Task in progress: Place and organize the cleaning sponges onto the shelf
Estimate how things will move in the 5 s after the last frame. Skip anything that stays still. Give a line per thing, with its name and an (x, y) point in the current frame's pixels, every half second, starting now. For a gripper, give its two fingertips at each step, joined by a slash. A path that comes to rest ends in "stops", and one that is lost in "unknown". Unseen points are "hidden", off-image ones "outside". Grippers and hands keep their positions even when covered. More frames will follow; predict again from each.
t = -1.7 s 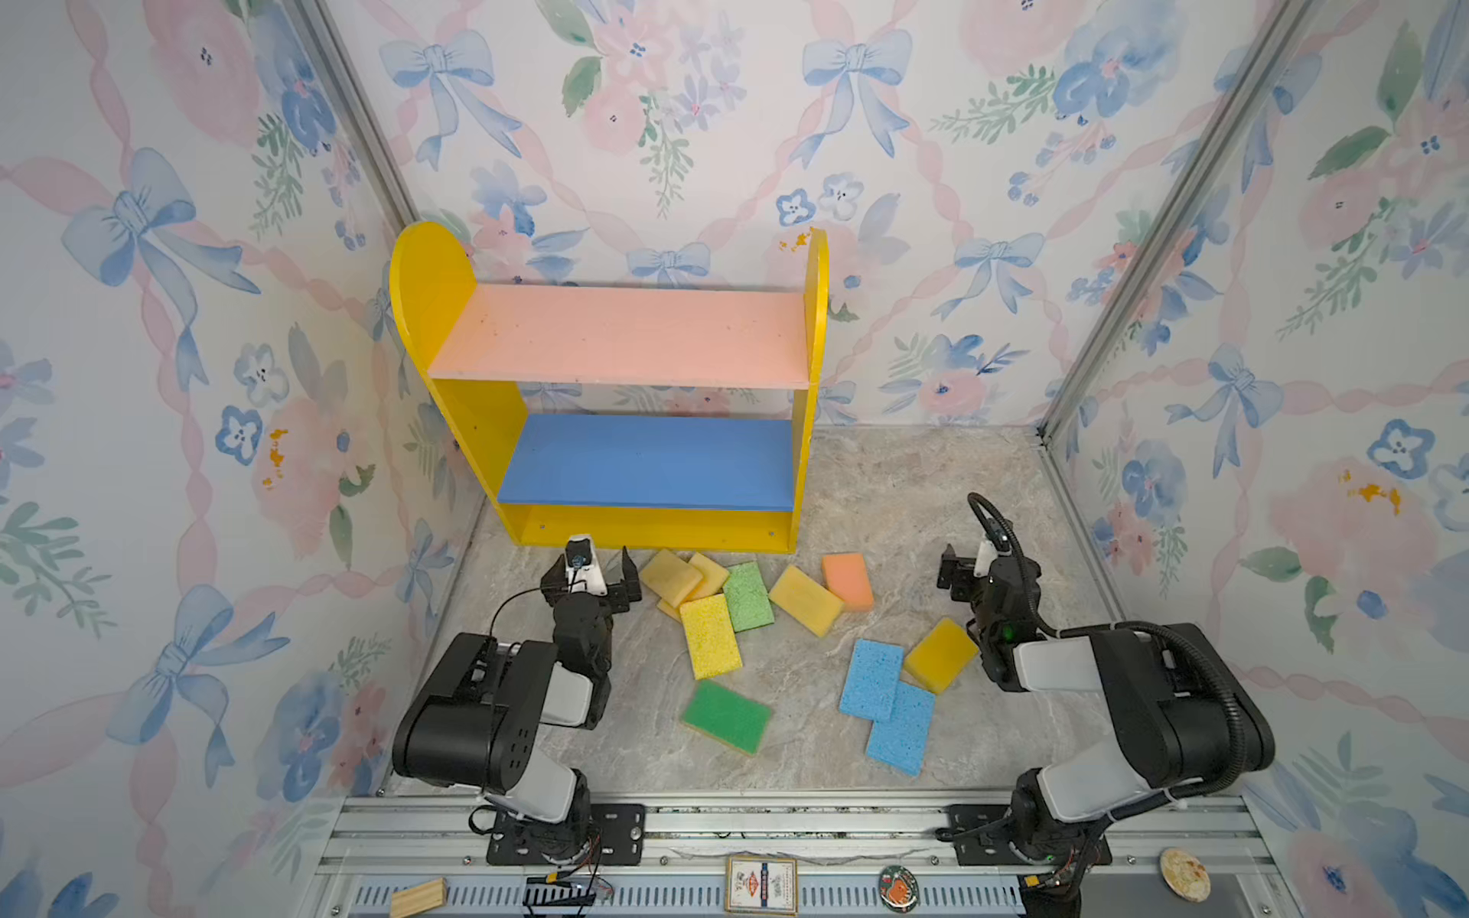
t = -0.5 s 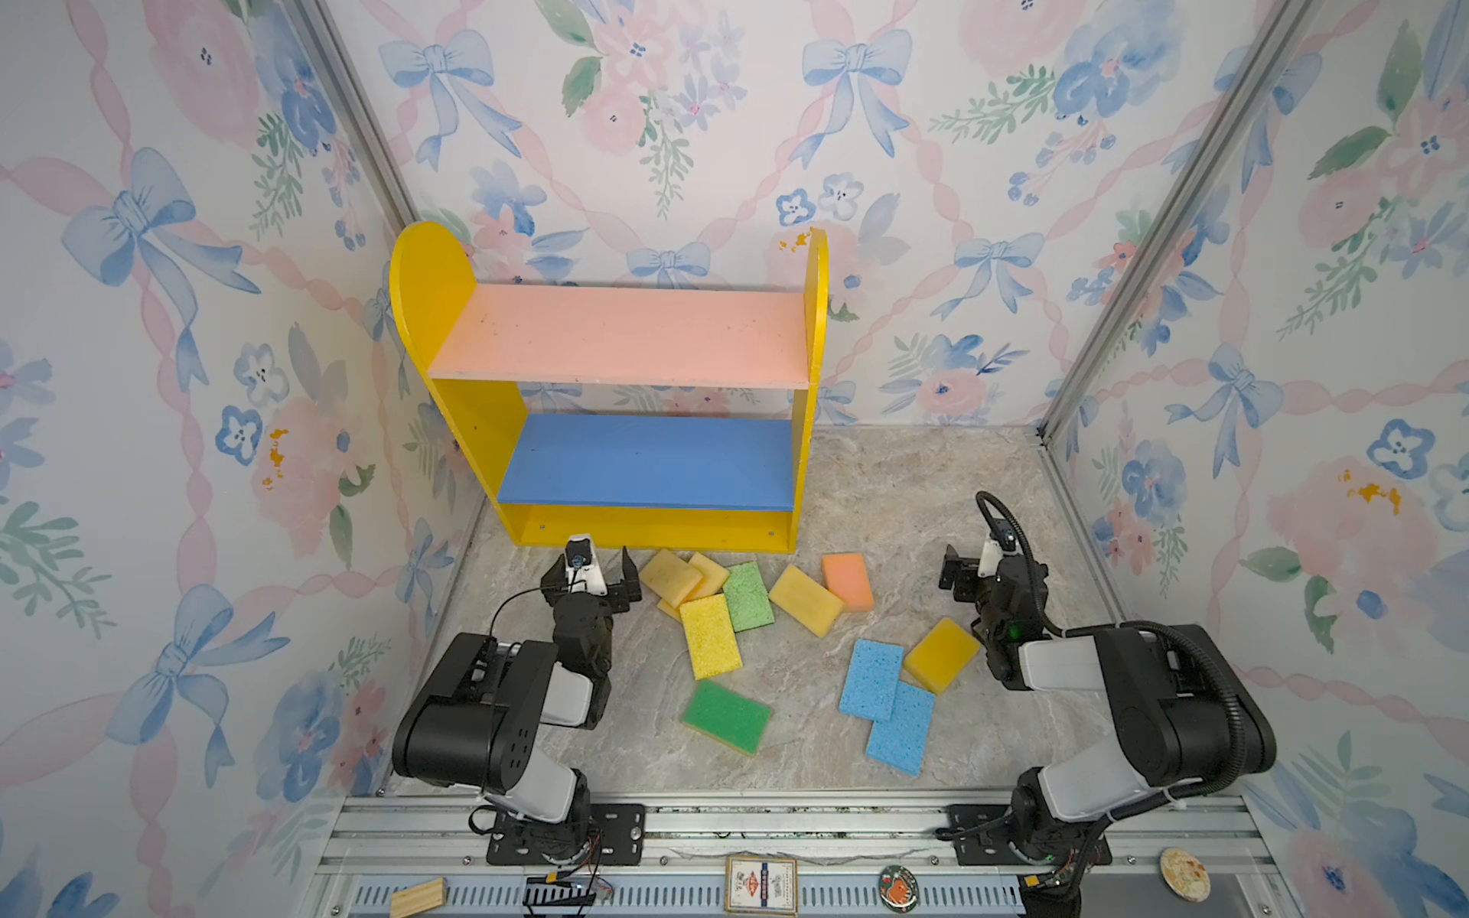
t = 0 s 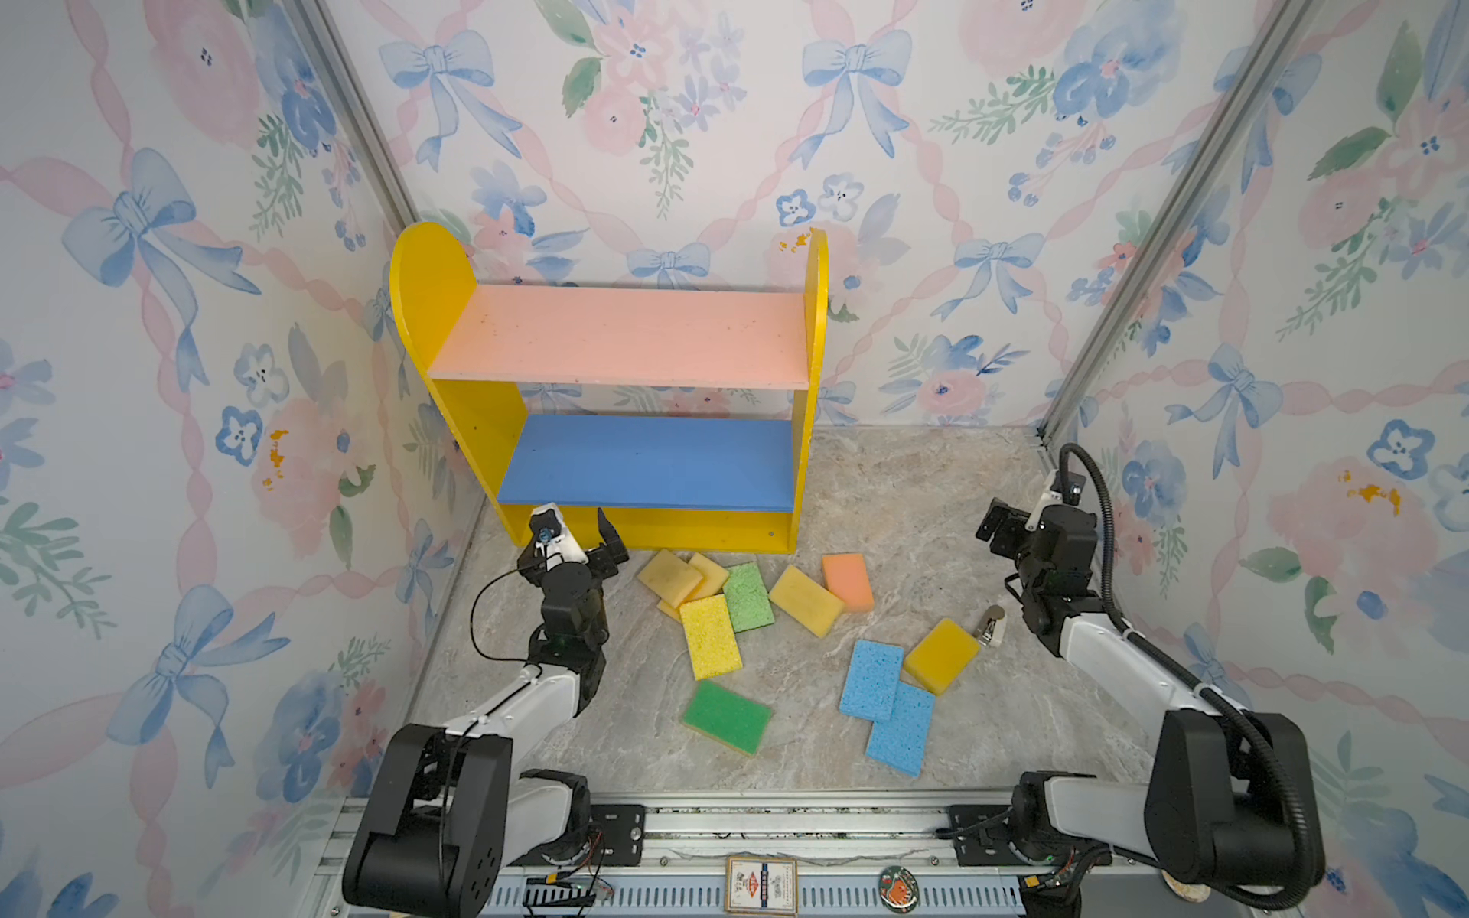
robot's left gripper: (540, 531)/(600, 511) (579, 503)/(633, 484) (669, 536)/(722, 532) (724, 585)/(777, 593) (722, 598)/(776, 606) (693, 615)/(745, 613) (673, 626)/(723, 619) stops
robot's right gripper: (993, 501)/(1052, 519) (987, 486)/(1041, 510) (935, 527)/(989, 541) (914, 565)/(969, 574) (863, 610)/(917, 608) (809, 600)/(855, 594) (787, 596)/(823, 589) (782, 590)/(815, 580) (774, 584)/(810, 569) (774, 588)/(804, 575) (797, 588)/(827, 580)

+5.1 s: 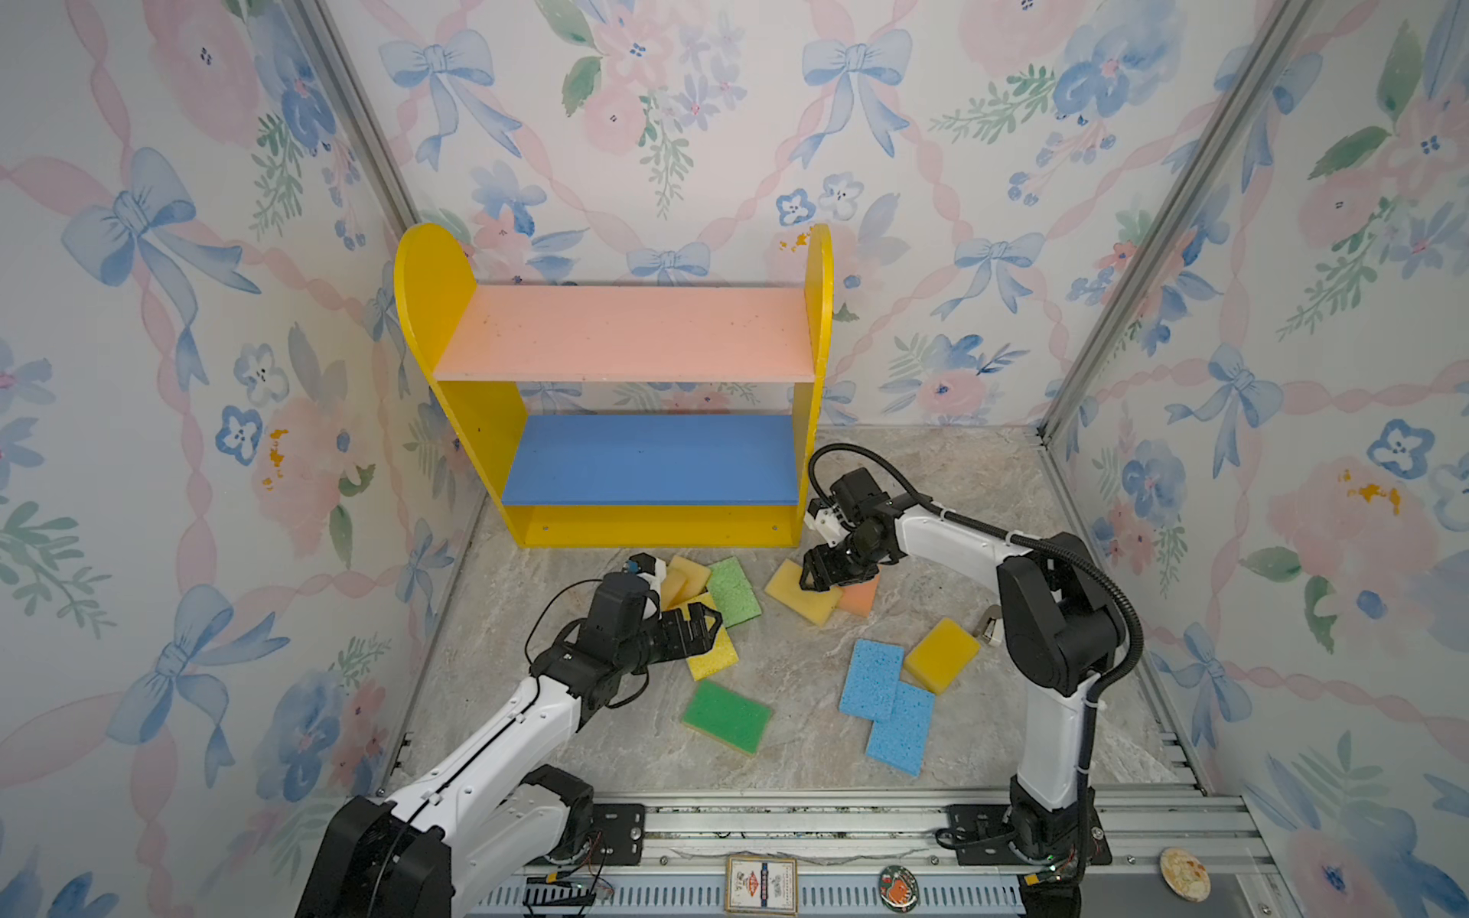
tan sponge: (803, 592) (807, 592) (791, 566) (752, 569) (733, 577) (723, 582) (717, 585) (703, 587) (673, 575) (667, 566) (673, 555)
bright yellow sponge: (702, 636) (702, 636) (702, 636) (702, 636) (702, 636) (702, 636) (702, 636) (702, 636) (702, 636) (708, 652) (717, 662)
yellow, pink and blue shelf: (634, 402) (634, 402) (634, 402) (634, 402) (634, 402) (634, 402) (634, 402) (635, 402) (654, 407) (745, 423) (802, 431)
tan sponge: (661, 581) (661, 581) (661, 581) (661, 581) (661, 581) (661, 581) (661, 581) (661, 581) (657, 586) (660, 606) (672, 609)
tan sponge: (684, 583) (684, 583) (684, 583) (684, 583) (684, 583) (684, 583) (684, 583) hidden (684, 583) (706, 592) (724, 598)
light green sponge: (732, 592) (732, 592) (732, 592) (732, 592) hidden hidden (732, 592) (732, 592) (732, 592) (749, 614) (764, 627)
robot's left gripper: (671, 628)/(719, 618) (671, 627)/(719, 616) (693, 611)/(732, 597) (715, 597)/(741, 585) (725, 588)/(732, 584) (718, 591)/(721, 589) (712, 593)/(715, 591) (704, 596)/(707, 594) (667, 581)/(671, 578) (664, 576)/(668, 572) (671, 564)/(675, 560)
robot's right gripper: (801, 586)/(829, 580) (811, 589)/(822, 588) (805, 561)/(813, 563) (755, 569)/(762, 571) (735, 574)/(745, 577) (776, 537)/(828, 535) (793, 462)/(842, 459) (797, 450)/(812, 449) (821, 446)/(831, 446) (914, 470)/(923, 472) (970, 495)/(980, 498)

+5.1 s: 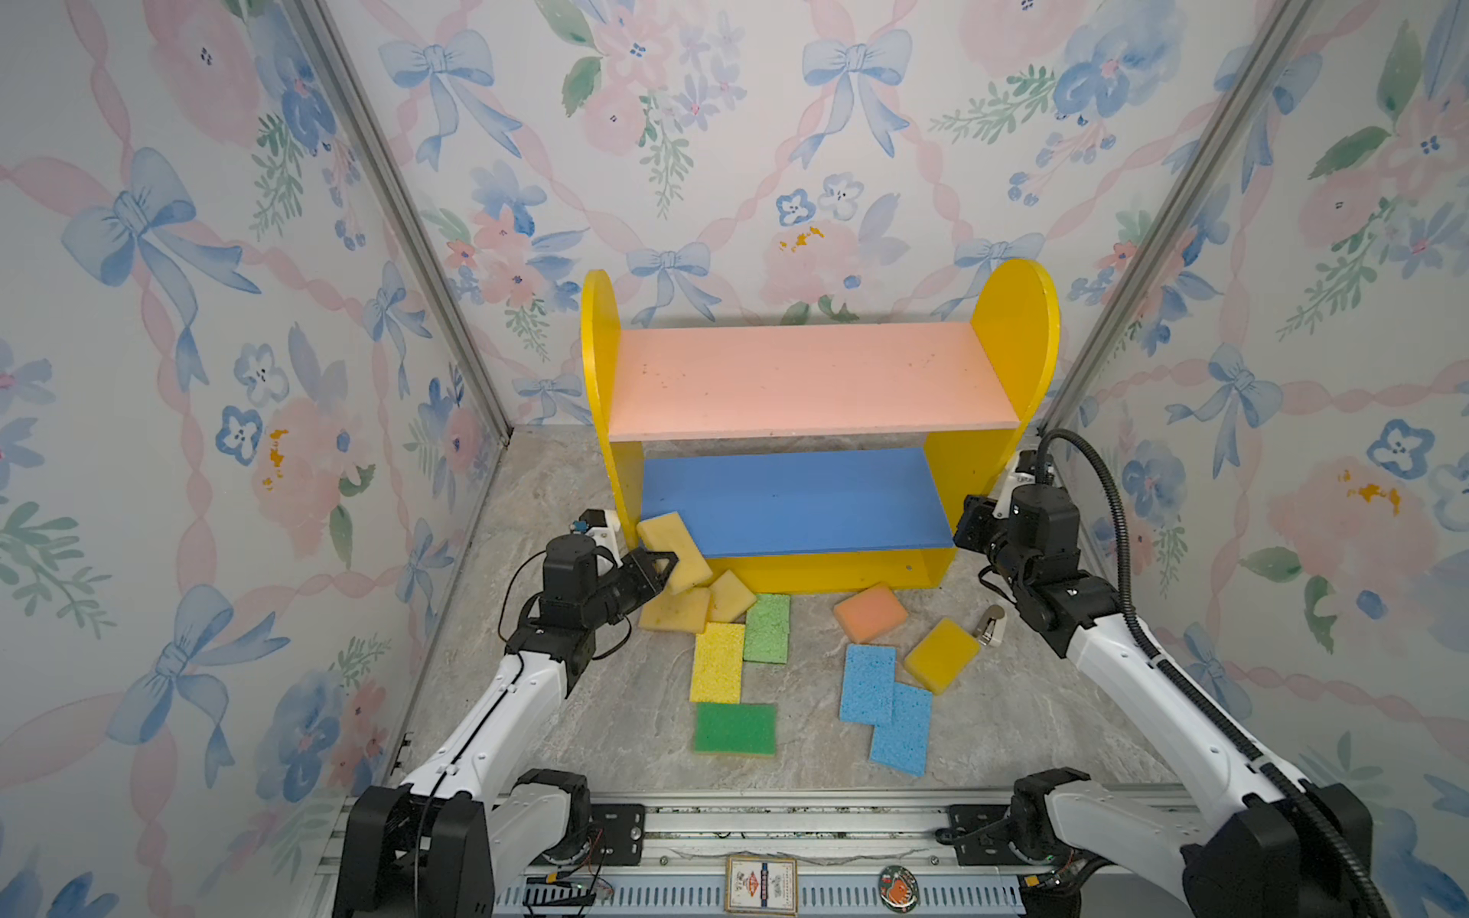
tan sponge: (675, 553) (675, 549) (698, 558) (700, 560) (702, 562) (698, 545) (702, 515) (678, 521) (670, 519) stops
robot's left gripper: (671, 561)/(675, 557) (673, 557)/(677, 554) (694, 568)/(697, 566) (698, 574)/(700, 572) (698, 572)/(701, 571) (678, 579)/(704, 568) (616, 575)/(655, 558) (578, 582)/(627, 558) stops
robot's right gripper: (970, 498)/(983, 502) (978, 511)/(1027, 528) (830, 606)/(863, 607) (722, 575)/(738, 578) (717, 571)/(721, 573) (718, 546)/(721, 548) (717, 518)/(720, 521) (682, 534)/(688, 537) (677, 526)/(685, 531) (673, 518)/(686, 524) (667, 508)/(698, 518)

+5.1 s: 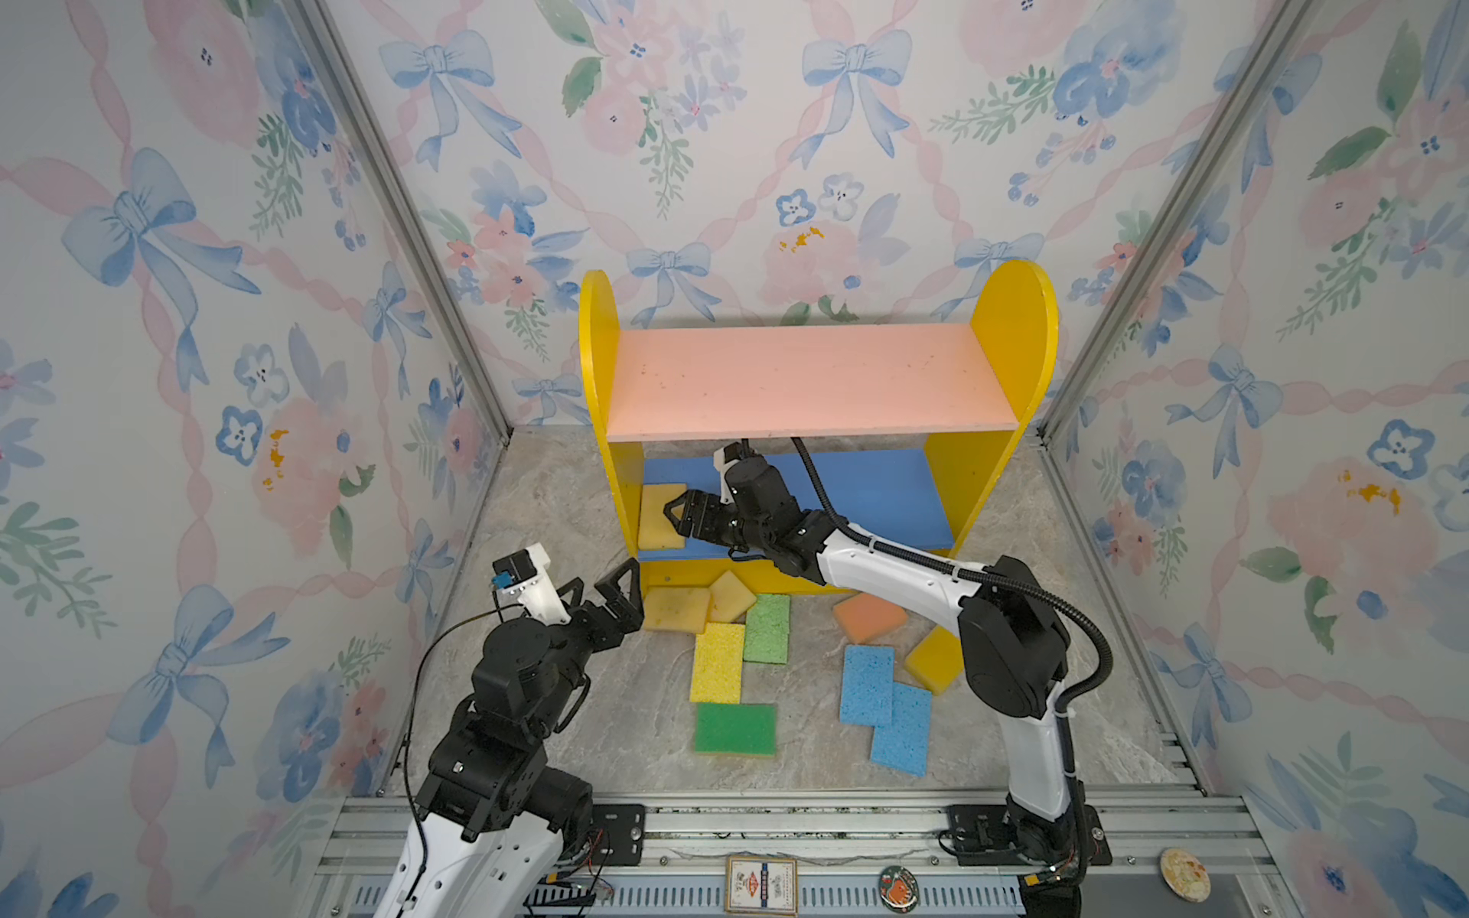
bright yellow sponge: (718, 663) (718, 663) (718, 663) (718, 663) (718, 663) (718, 663) (718, 663) (722, 663) (737, 663) (751, 666) (751, 666)
tan sponge: (675, 608) (675, 608) (675, 608) (675, 608) (675, 608) (675, 608) (675, 608) (677, 609) (686, 613) (700, 622) (705, 624)
robot's left gripper: (581, 581)/(635, 562) (616, 586)/(666, 576) (643, 609)/(687, 599) (647, 628)/(691, 613) (656, 661)/(697, 641) (680, 690)/(722, 671) (673, 685)/(716, 671) (693, 669)/(721, 665) (712, 666)/(715, 666) (742, 635)/(744, 634) (732, 629)/(744, 627)
robot's right gripper: (668, 507)/(702, 516) (696, 563)/(743, 564) (721, 605)/(776, 596) (798, 627)/(850, 621) (837, 695)/(893, 691) (852, 692)/(900, 697) (843, 684)/(889, 689) (840, 681)/(885, 687) (836, 674)/(881, 679) (823, 663)/(866, 669) (767, 668)/(805, 670)

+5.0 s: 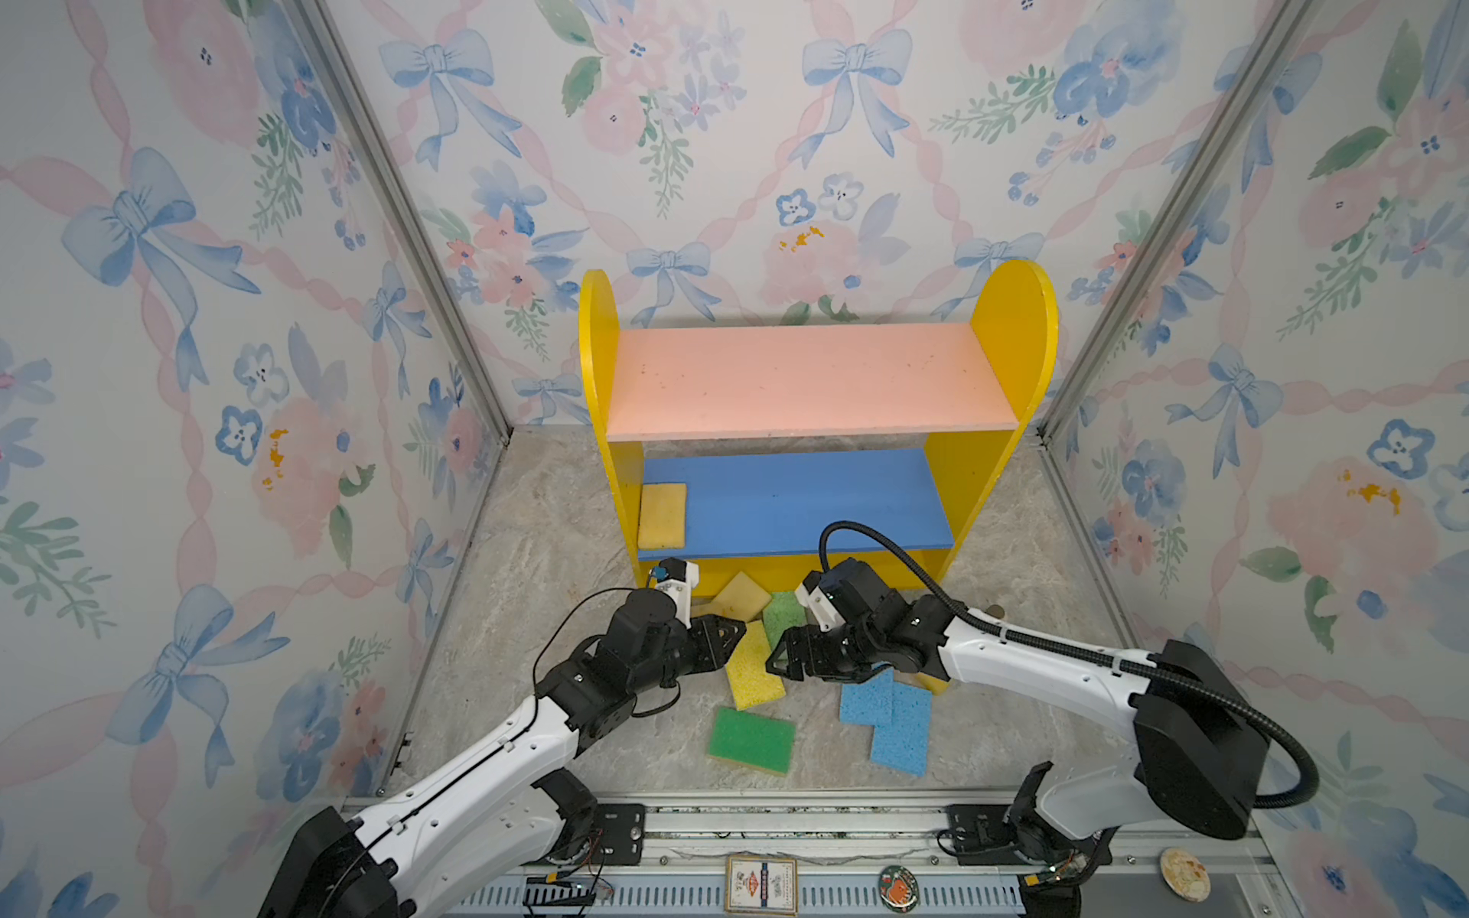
bright yellow sponge: (751, 666) (751, 661) (754, 628) (763, 612) (765, 608) (755, 594) (760, 586) (759, 557) (739, 516) (714, 514) (712, 514)
robot's left gripper: (732, 629)/(744, 627) (705, 634)/(722, 630) (695, 639)/(722, 630) (730, 591)/(757, 589) (760, 579)/(762, 578) (741, 563)/(741, 563) (738, 567)/(743, 564) (641, 575)/(674, 563) (583, 593)/(641, 576) (535, 593)/(601, 576) (539, 593)/(606, 575)
robot's right gripper: (767, 668)/(805, 670) (747, 679)/(770, 681) (754, 655)/(756, 656) (787, 613)/(788, 613) (789, 624)/(796, 622) (783, 625)/(789, 627) (783, 615)/(785, 616) (794, 564)/(797, 566) (749, 540)/(754, 542) (724, 531)/(729, 533) (723, 531)/(728, 533)

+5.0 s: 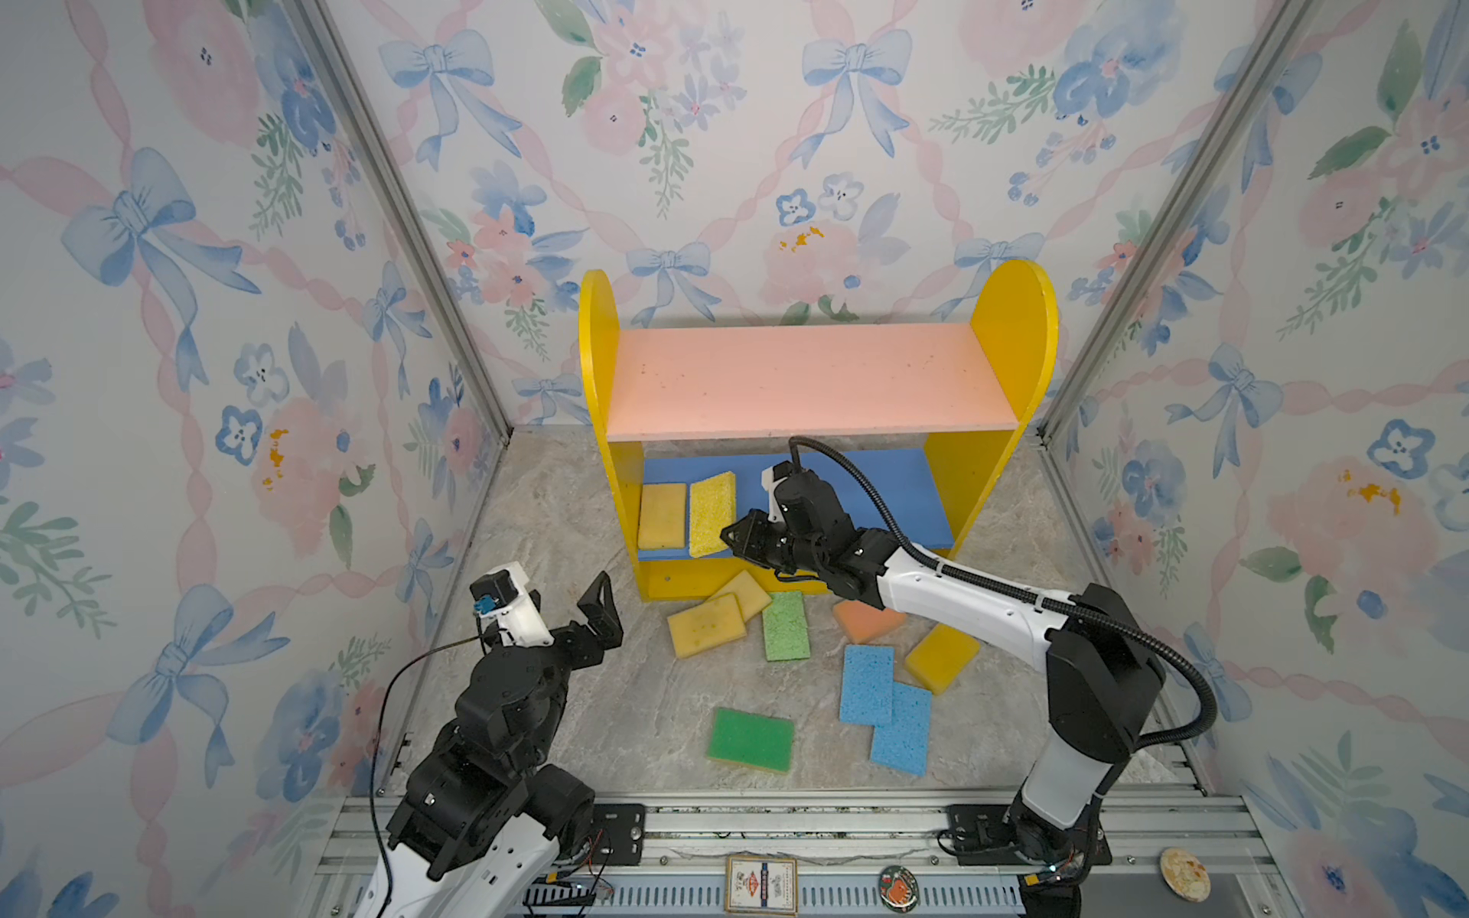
robot's left gripper: (539, 593)/(606, 575) (540, 594)/(606, 576) (541, 594)/(608, 577) (541, 594)/(608, 577) (541, 594)/(608, 577) (541, 594)/(607, 577) (541, 594)/(607, 577) (544, 594)/(611, 578) (625, 611)/(684, 603) stops
robot's right gripper: (723, 531)/(728, 533) (717, 527)/(723, 530) (712, 525)/(730, 534) (714, 530)/(739, 536) (708, 529)/(734, 535) (703, 528)/(732, 534) (704, 530)/(744, 533) (729, 561)/(773, 558) (770, 666)/(816, 648) (752, 775)/(773, 713) (751, 774)/(768, 710)

